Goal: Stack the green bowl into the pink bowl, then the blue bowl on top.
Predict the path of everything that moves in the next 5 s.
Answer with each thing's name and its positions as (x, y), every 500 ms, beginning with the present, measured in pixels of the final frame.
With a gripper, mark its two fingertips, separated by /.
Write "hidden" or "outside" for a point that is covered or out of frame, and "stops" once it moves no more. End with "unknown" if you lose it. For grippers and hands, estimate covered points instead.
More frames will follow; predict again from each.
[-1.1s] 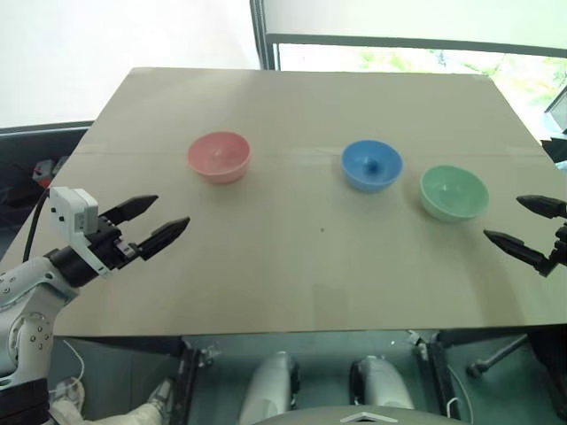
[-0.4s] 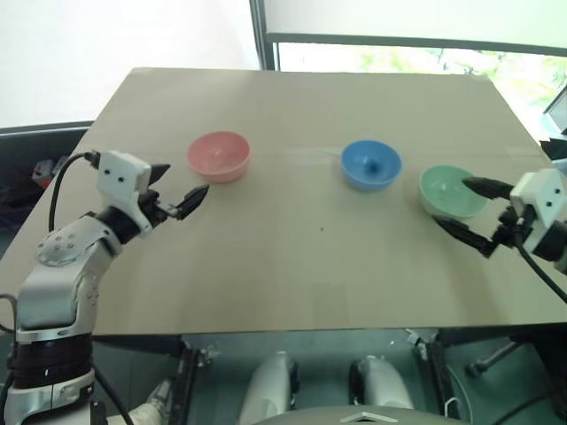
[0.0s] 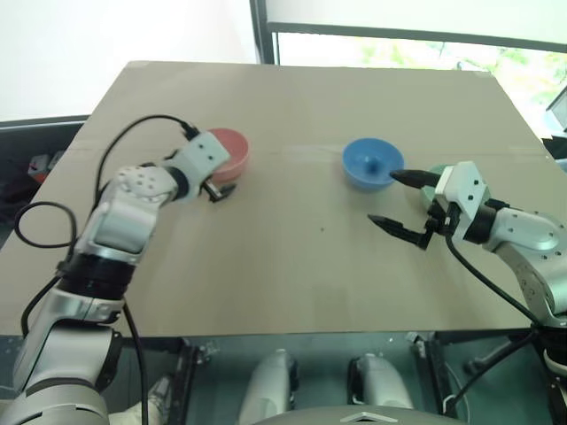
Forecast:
pink bowl: (219, 157) (220, 149) (287, 179) (333, 210) (335, 214) stops
green bowl: (454, 193) (454, 193) (454, 193) (452, 192) (451, 189) (442, 181) (376, 175) (334, 207) (329, 213) stops
blue bowl: (372, 164) (372, 164) (372, 164) (372, 164) (372, 164) (372, 164) (372, 164) (371, 163) (364, 161) (371, 149) (366, 162)
left gripper: (204, 159)/(237, 184) (229, 159)/(245, 172) (293, 198)/(298, 206) (321, 209)/(328, 229) (298, 174)/(311, 214) (270, 186)/(287, 225) (259, 180)/(280, 213) (253, 180)/(275, 211) (247, 178)/(272, 209) (242, 184)/(268, 215) (238, 191)/(264, 223)
right gripper: (389, 174)/(367, 215) (391, 174)/(368, 214) (423, 185)/(393, 223) (443, 190)/(411, 225) (445, 192)/(420, 220) (425, 199)/(413, 207) (372, 193)/(355, 210) (352, 185)/(339, 223) (386, 159)/(377, 190) (372, 168)/(370, 179) (393, 172)/(385, 188)

